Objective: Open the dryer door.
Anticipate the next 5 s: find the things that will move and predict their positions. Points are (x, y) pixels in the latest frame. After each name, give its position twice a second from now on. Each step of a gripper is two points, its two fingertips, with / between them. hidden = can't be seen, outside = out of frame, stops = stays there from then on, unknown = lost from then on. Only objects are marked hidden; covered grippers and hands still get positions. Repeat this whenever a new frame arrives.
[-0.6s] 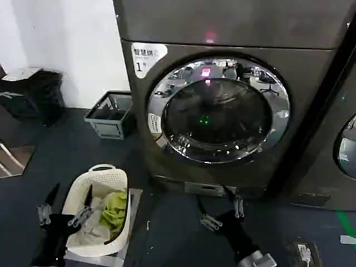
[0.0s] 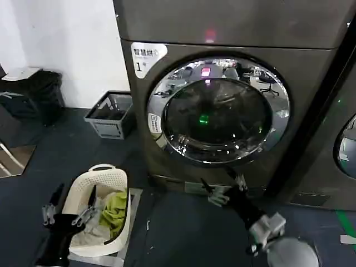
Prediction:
round glass dryer door: (219, 110) (219, 110) (219, 110) (218, 110) (218, 111) (217, 119) (219, 131) (230, 152) (249, 166) (275, 174) (301, 181)
robot's left gripper: (61, 187)/(94, 188) (60, 190)/(93, 191) (58, 189)/(90, 190) (60, 188)/(92, 190) (59, 187)/(91, 188) (57, 176)/(87, 178) (76, 157)/(101, 164) (121, 145)/(139, 156) (176, 146)/(189, 163) (222, 169)/(234, 192) (272, 174)/(286, 201)
robot's right gripper: (212, 166)/(230, 152) (186, 148)/(200, 134) (172, 134)/(186, 121) (161, 130)/(174, 117) (154, 134)/(166, 120) (160, 161)/(167, 143) (186, 206)/(187, 178) (248, 225)/(252, 192) (354, 176)/outside outside outside

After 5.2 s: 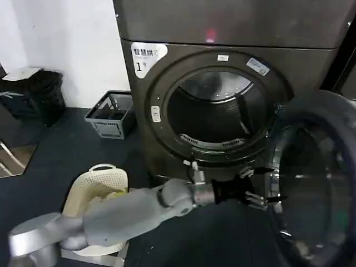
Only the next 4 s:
round glass dryer door: (319, 181) (342, 177) (349, 168) (350, 163) (350, 160) stops
robot's left gripper: (284, 177)/(299, 205) (320, 174)/(338, 203) (348, 166)/outside (325, 136)/(350, 163) (229, 126)/(247, 146) (155, 158)/(165, 177) (103, 189)/(104, 211) (82, 206)/(77, 230) (76, 206)/(70, 230)

